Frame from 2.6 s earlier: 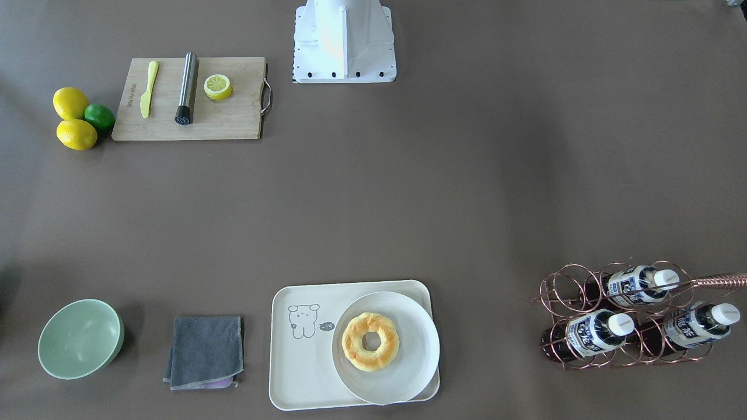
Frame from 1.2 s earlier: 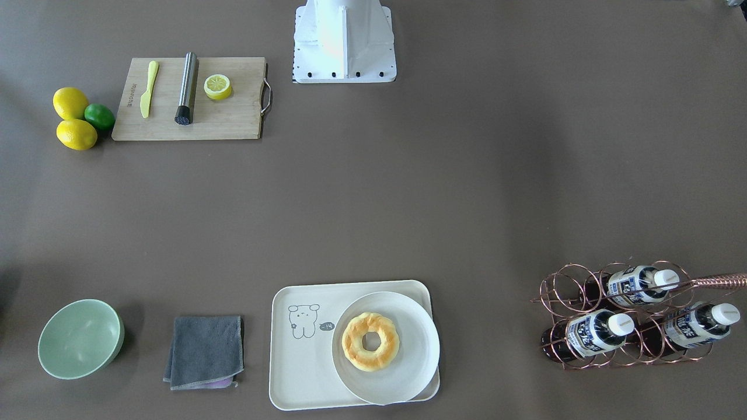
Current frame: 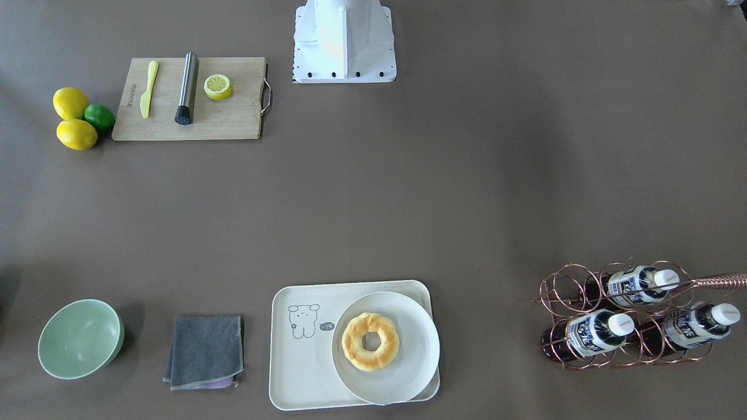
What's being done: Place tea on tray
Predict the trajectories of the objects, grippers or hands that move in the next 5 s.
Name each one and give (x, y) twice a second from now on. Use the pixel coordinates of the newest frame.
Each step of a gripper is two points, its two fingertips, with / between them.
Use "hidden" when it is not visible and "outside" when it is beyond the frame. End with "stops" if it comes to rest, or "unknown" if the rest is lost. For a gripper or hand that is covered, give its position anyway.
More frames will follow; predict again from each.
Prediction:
robot's left gripper: outside outside outside outside outside outside outside (744, 172)/(691, 168) (724, 204)/(667, 199) (717, 234)/(662, 226) (697, 248)/(642, 242)

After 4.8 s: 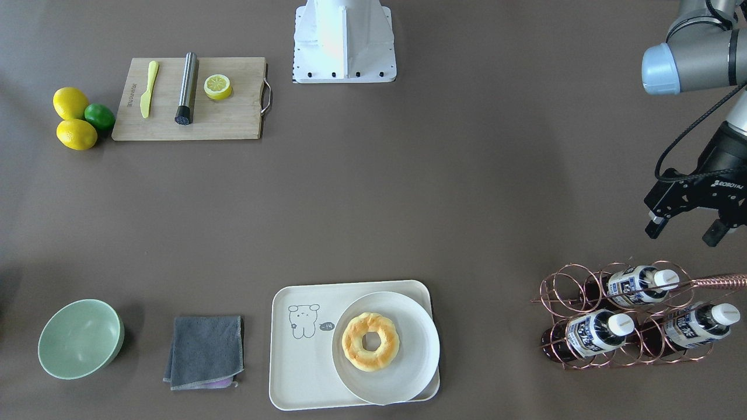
tea bottle with white cap: (630, 286) (630, 286) (630, 286) (630, 286) (630, 286) (630, 286) (630, 286) (635, 285) (640, 283) (652, 270) (675, 240)
robot's left gripper: (707, 243)/(652, 235) (686, 257)/(634, 251) (680, 268)/(631, 261) (679, 275)/(632, 268) (689, 284)/(642, 278) (685, 286)/(646, 281) (682, 285)/(648, 281) (675, 284)/(650, 281) (677, 285)/(655, 281) (712, 274)/(689, 270) outside/(741, 228)

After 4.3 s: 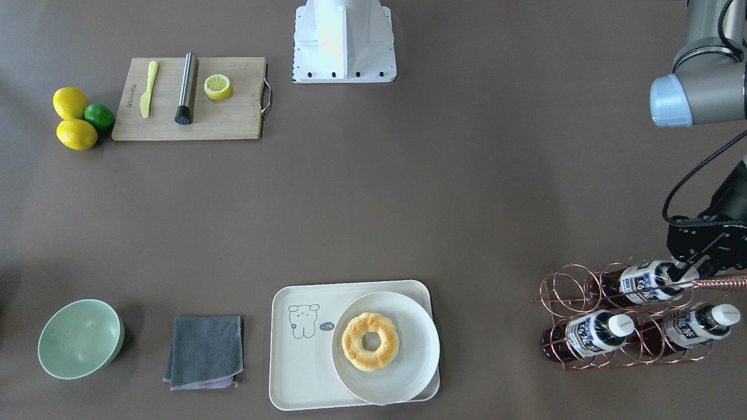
tea bottle with white cap: (643, 282) (666, 252) (672, 222) (551, 197) (436, 174) (353, 160) (345, 166) (338, 170) stops
robot's left gripper: (693, 282)/(671, 278) outside/(722, 248) outside/(728, 196) (623, 167)/(600, 164) (460, 143)/(438, 141) (363, 129)/(343, 128) (345, 140)/(327, 138) (347, 147)/(329, 145) (350, 147)/(327, 145) (363, 139)/(314, 134) (409, 165)/(359, 162)

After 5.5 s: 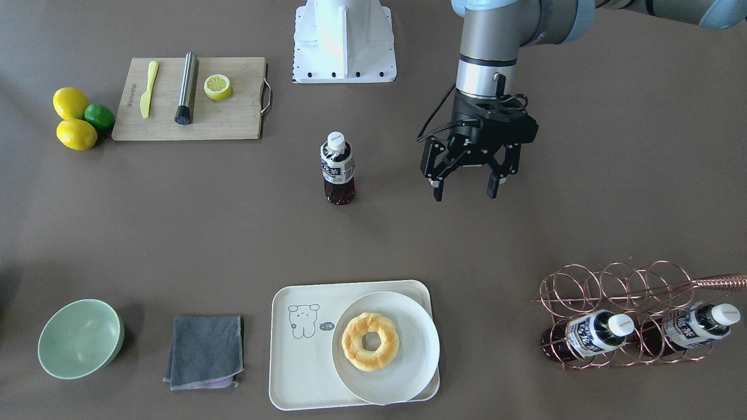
robot's left gripper: (489, 196)/(439, 198) (602, 204)/(550, 208) (743, 189)/(687, 193) outside outside outside outside stops
robot's right gripper: outside outside (7, 214)/outside (169, 189)/(112, 192) (260, 160)/(202, 159) (305, 145)/(249, 142) (337, 133)/(285, 129) (360, 132)/(310, 129) (362, 141)/(312, 138) (355, 146)/(313, 143) (349, 149)/(318, 147)

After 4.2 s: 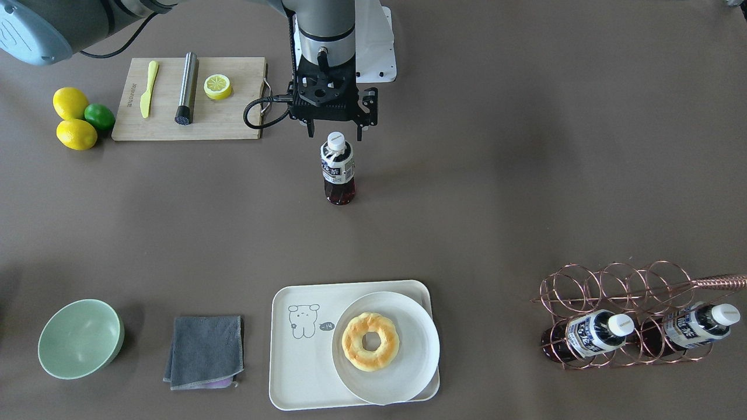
tea bottle with white cap: (338, 170) (338, 171) (338, 171) (338, 172) (332, 183) (300, 230) (281, 273) (286, 307) (291, 335) stops
robot's right gripper: (360, 142)/(312, 140) (354, 147)/(313, 144) (348, 149)/(320, 148) (344, 151)/(326, 150) (338, 158)/(319, 157) (301, 192)/(280, 191) (276, 265)/(253, 264) (285, 318)/(262, 317) (290, 333)/(267, 332) (294, 332)/(270, 332) (316, 328)/(254, 326)

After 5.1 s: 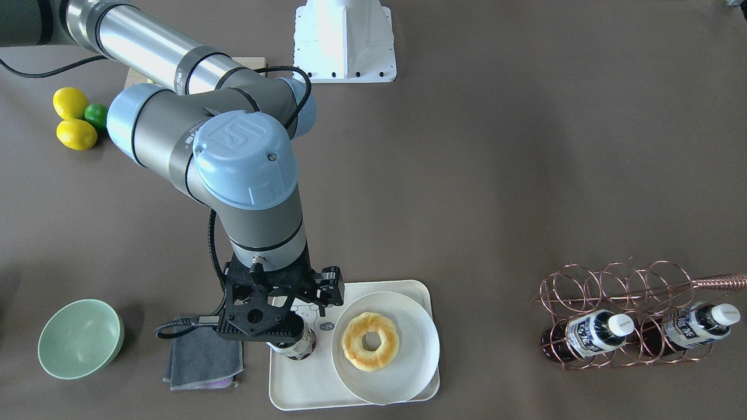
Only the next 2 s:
robot's right gripper: (320, 325)/(254, 323) (300, 277)/(233, 275) (199, 216)/(130, 212) (65, 199)/outside outside

